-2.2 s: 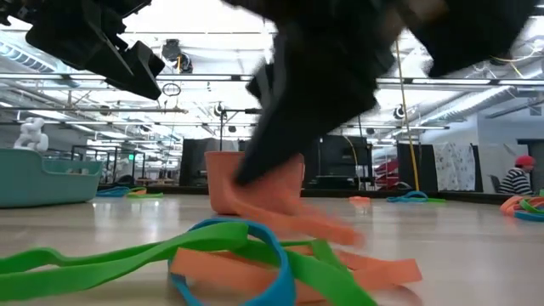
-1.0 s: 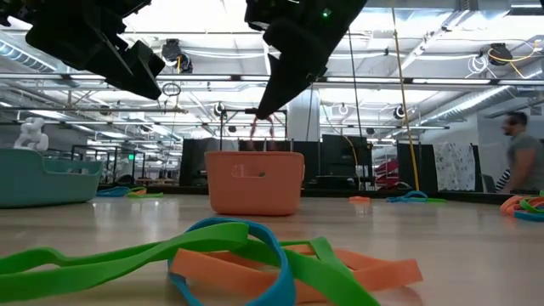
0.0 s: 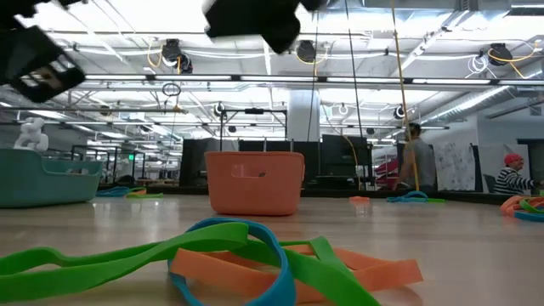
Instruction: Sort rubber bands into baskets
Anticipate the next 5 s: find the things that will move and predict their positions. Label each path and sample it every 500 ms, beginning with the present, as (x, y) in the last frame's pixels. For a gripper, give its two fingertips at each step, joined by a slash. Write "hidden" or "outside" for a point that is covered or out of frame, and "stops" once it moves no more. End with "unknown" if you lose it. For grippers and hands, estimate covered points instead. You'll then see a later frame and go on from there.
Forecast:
orange rubber band: hidden hidden hidden hidden hidden (94, 49) (124, 62) (149, 73) (154, 76) (181, 96) (244, 145)
robot's left gripper: outside outside outside outside (19, 71)/(18, 71) (126, 57)/(126, 57) (158, 60)/(158, 60) (169, 55)/(169, 55) (170, 55)/(170, 55) (164, 66)/(161, 63) (132, 122)/(116, 120)
robot's right gripper: (209, 16)/(209, 31) outside outside/(173, 9) outside/(173, 12) outside outside/(156, 11) (149, 39)/(163, 57) (139, 43)/(166, 76) (146, 52)/(165, 75) (180, 85)/(180, 86) (256, 150)/(256, 150)

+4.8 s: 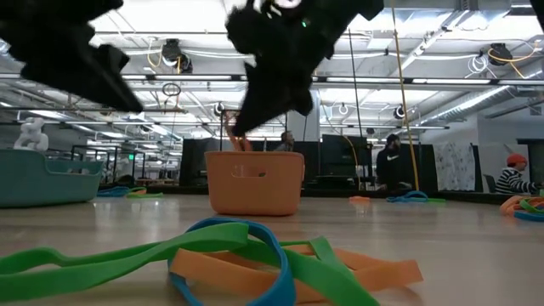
orange rubber band: (238, 136) (252, 158) hidden hidden hidden hidden hidden hidden hidden hidden hidden
orange rubber band: (516, 205) (516, 205) (516, 205) (516, 205) (516, 205) (516, 205) (474, 180) (403, 139) (333, 98) (275, 111) hidden
robot's left gripper: (140, 114)/(127, 113) (150, 106)/(136, 104) (203, 75)/(191, 69) (194, 88)/(179, 80) (196, 87)/(182, 79) (196, 88)/(182, 80) (196, 88)/(182, 80) (197, 88)/(182, 80) (197, 88)/(182, 80) (201, 100)/(197, 101) (178, 84)/(174, 84)
robot's right gripper: (237, 134)/(237, 134) (258, 154)/(260, 155) (301, 127)/(305, 134) (458, 143)/(456, 143) (500, 185)/(499, 185) (508, 200)/(506, 199) (519, 210)/(517, 209) (484, 194)/(484, 194) (331, 81)/(331, 81) (257, 104)/(257, 104) (248, 125)/(251, 129)

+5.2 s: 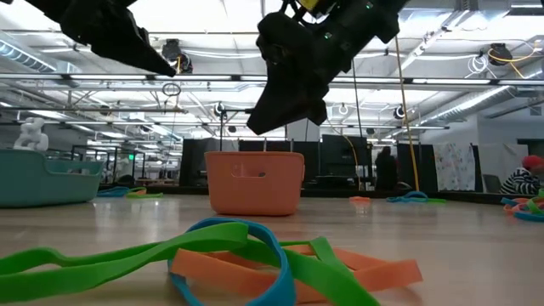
orange rubber band: hidden hidden hidden hidden hidden hidden hidden hidden hidden (320, 53) (281, 98)
robot's left gripper: (176, 74)/(172, 73) (176, 74)/(172, 73) (180, 61)/(173, 56) (179, 51)/(167, 44) (181, 46)/(170, 38) (180, 50)/(169, 42) (182, 58)/(171, 52) (182, 58)/(171, 52) (182, 59)/(171, 52) (159, 59)/(150, 54) (162, 60)/(154, 56)
robot's right gripper: (249, 126)/(254, 131) (247, 124)/(256, 134) (296, 84)/(301, 102) outside outside outside outside outside outside (404, 49)/(404, 49) (267, 98)/(267, 98)

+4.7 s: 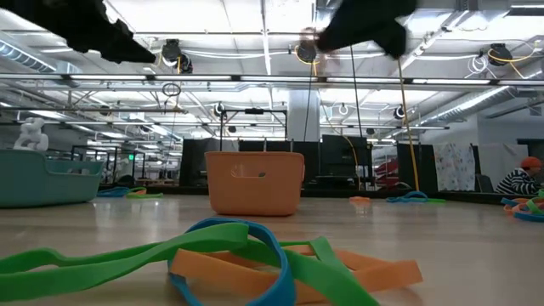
orange rubber band: (320, 53) (256, 128) hidden hidden hidden hidden hidden hidden hidden hidden hidden
orange rubber band: (360, 200) (360, 200) (360, 200) (360, 200) (360, 200) (360, 200) (360, 200) (359, 193) (344, 167) (298, 102) hidden
robot's left gripper: (156, 60)/(148, 55) (164, 56)/(157, 52) (163, 54)/(154, 49) (165, 39)/(153, 31) (170, 47)/(157, 40) stops
robot's right gripper: (317, 51)/(317, 51) (253, 123)/(253, 123) (257, 124)/(265, 130) (305, 106)/(310, 108) (332, 144)/(338, 144) (349, 179)/(356, 179) (355, 196)/(362, 197) (357, 212)/(363, 211) (340, 167)/(340, 167) (287, 93)/(287, 93) (264, 141)/(265, 142)

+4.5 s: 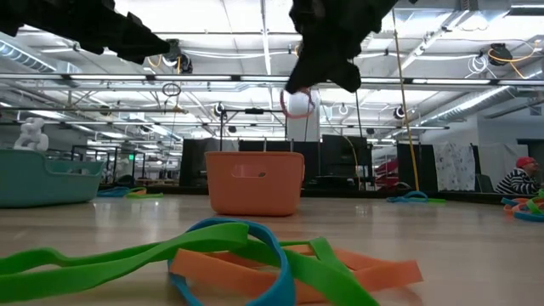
orange rubber band: (523, 207) (523, 207) (523, 207) (523, 207) (523, 207) (523, 207) (523, 207) (523, 207) (517, 204) (488, 193) (459, 182)
robot's right gripper: (287, 93)/(287, 93) (264, 141)/(265, 142) (265, 138)/(274, 149) (390, 112)/(391, 124) (474, 108)/(462, 119) (422, 89)/(401, 116) (493, 128)/(486, 126) (526, 196)/(511, 194) (531, 209)/(515, 206) (523, 215)/(518, 214) (488, 190)/(488, 190)

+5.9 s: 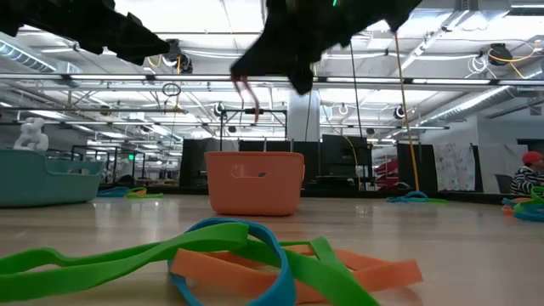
orange rubber band: (246, 98) (250, 163) hidden hidden hidden hidden hidden hidden hidden hidden hidden
robot's right gripper: (232, 74)/(232, 74) (240, 146)/(240, 146) (249, 158)/(255, 163) (300, 123)/(305, 131) (506, 127)/(495, 129) outside outside outside outside outside (499, 68)/(499, 68)

